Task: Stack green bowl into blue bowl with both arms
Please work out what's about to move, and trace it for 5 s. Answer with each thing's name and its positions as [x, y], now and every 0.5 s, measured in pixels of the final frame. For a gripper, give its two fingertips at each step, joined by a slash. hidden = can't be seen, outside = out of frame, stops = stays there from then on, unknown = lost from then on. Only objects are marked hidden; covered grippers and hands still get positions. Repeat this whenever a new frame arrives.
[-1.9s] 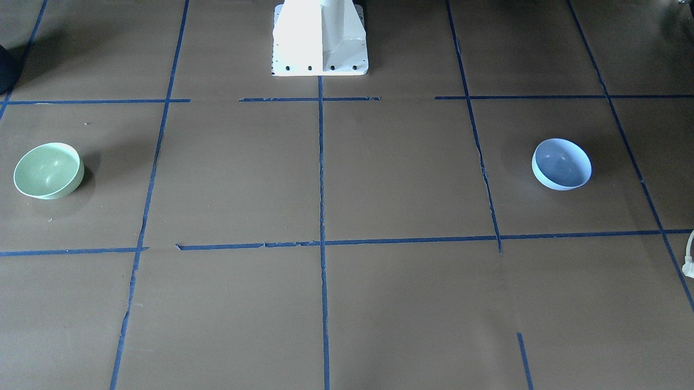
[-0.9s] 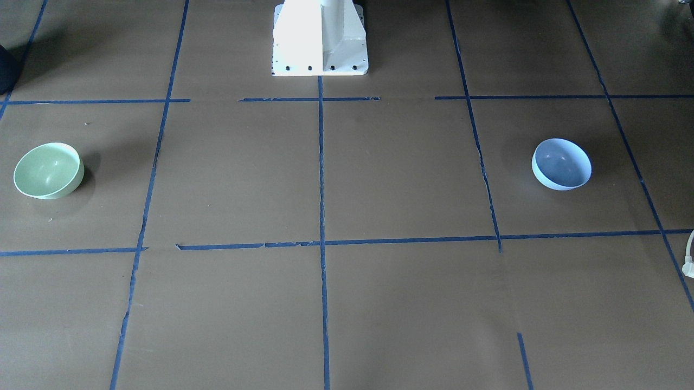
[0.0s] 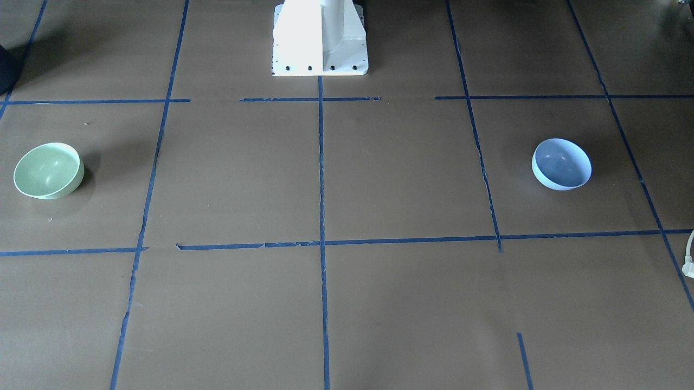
blue bowl: [562, 165] [562, 165] [562, 165] [562, 165] [562, 165] [547, 166] [532, 166] [481, 166] [382, 163] [335, 160] [323, 158]
robot's left gripper: outside outside [649, 155]/[616, 152] [606, 161]/[575, 161] [595, 166]/[566, 166] [584, 168]/[570, 168] [565, 162]/[564, 162] [512, 170]/[511, 170] [402, 161]/[401, 162] [355, 152]/[353, 153] [347, 150]/[344, 151]

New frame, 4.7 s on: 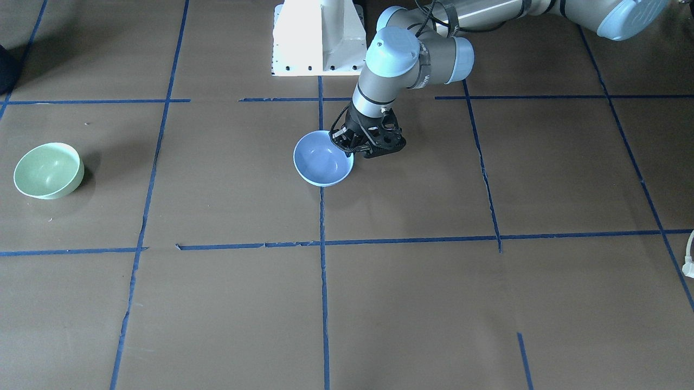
green bowl: [49, 171] [49, 171] [49, 171] [49, 171] [49, 171] [49, 171] [51, 172] [65, 171] [153, 162] [241, 153] [306, 147]
robot's left gripper: [349, 151]/[347, 151] [357, 152]/[341, 155] [409, 151]/[374, 159] [456, 130]/[417, 136] [496, 125]/[457, 130] [501, 127]/[462, 132] [504, 129]/[464, 134] [529, 136]/[487, 137] [594, 154]/[548, 149] [662, 171]/[613, 163] [681, 169]/[631, 163]
robot's right gripper: outside outside outside outside [29, 166]/outside [38, 171]/[9, 170] [32, 172]/[30, 172] [49, 172]/[48, 172] [133, 181]/[132, 181] [250, 165]/[248, 165] [300, 146]/[299, 146]

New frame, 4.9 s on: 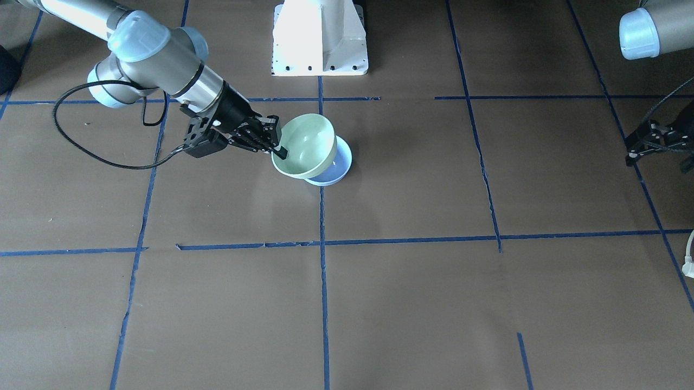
green bowl: [304, 146] [314, 148] [324, 149] [324, 154] [321, 159] stops
robot's left gripper: [679, 170]/[629, 163] [683, 168]/[633, 162] [683, 167]/[633, 161] [684, 166]/[633, 160] [690, 159]/[641, 152] outside/[688, 145] outside outside stops
robot's right gripper: [294, 150]/[292, 150] [305, 145]/[303, 146] [303, 151]/[294, 154] [298, 150]/[267, 157] [241, 162]/[202, 165] [113, 174]/[64, 182] outside outside outside outside outside

